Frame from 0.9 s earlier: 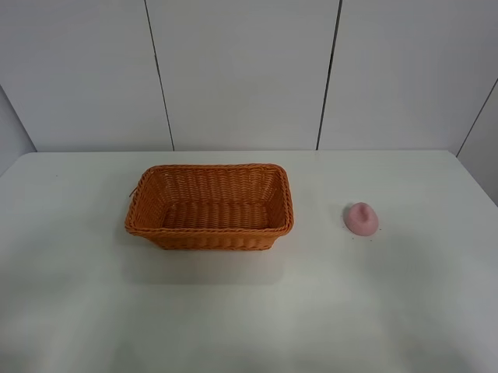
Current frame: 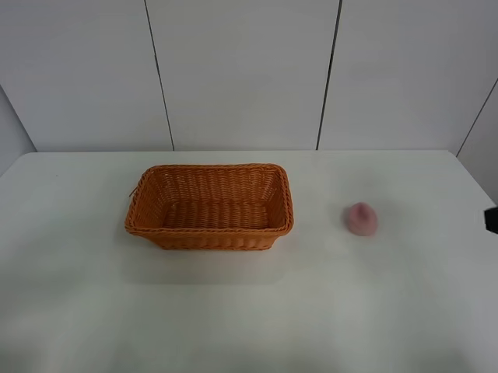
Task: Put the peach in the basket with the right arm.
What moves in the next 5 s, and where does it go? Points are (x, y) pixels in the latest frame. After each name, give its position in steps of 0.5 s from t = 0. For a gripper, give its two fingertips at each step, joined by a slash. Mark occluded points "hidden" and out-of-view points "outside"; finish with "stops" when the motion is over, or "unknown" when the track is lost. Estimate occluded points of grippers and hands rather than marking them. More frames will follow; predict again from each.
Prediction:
pink peach: (362, 219) (362, 219) (362, 219) (362, 219) (364, 219) (367, 218) (375, 156) (343, 121) (261, 147) (217, 191) (213, 213)
black robot gripper: outside (392, 183)/(449, 180) (356, 190)/(404, 186) (343, 207)/(388, 203) (345, 216)/(379, 211) (360, 218)/(374, 212) (369, 157)/(381, 150) (338, 123)/(349, 116) (255, 147)/(266, 141) (202, 189)/(226, 178) (187, 185)/(228, 168)

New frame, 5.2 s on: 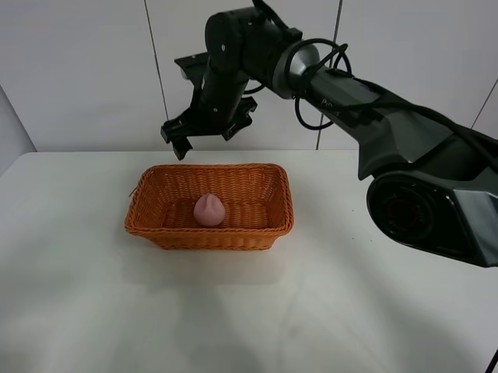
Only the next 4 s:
black robot gripper: (181, 159)/(226, 140) (209, 136)/(255, 121) (302, 114)/(348, 109) (352, 108)/(399, 107) (380, 128)/(431, 127) (425, 198)/(474, 196) outside outside outside

